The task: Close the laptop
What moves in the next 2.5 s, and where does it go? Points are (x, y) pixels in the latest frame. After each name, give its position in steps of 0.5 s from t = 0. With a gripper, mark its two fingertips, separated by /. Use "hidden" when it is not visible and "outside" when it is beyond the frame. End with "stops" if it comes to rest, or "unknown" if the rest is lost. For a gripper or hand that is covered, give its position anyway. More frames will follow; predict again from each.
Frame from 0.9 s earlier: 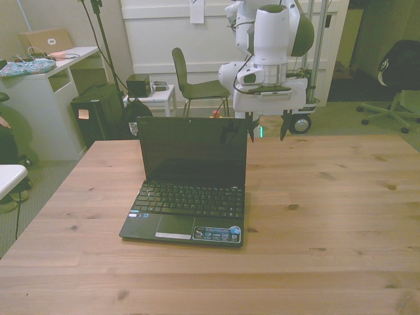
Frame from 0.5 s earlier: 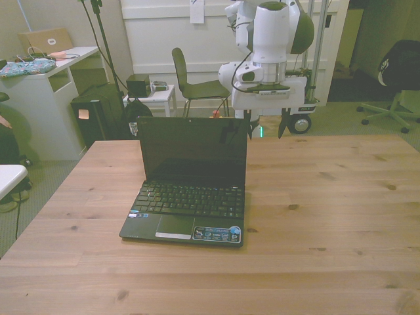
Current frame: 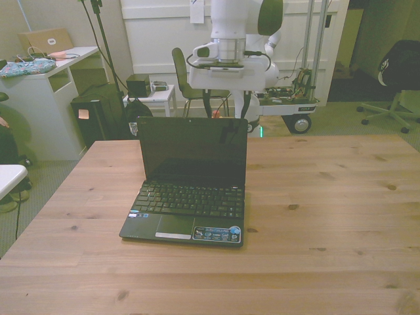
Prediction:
black laptop: (188, 182) (188, 182) (188, 182) (188, 183) (187, 192) (186, 200)
gripper: (213, 122)/(240, 123) (183, 125)/(212, 127) (186, 129)/(215, 131) (187, 129)/(202, 130) (187, 132)/(190, 133) (168, 158)/(168, 158)

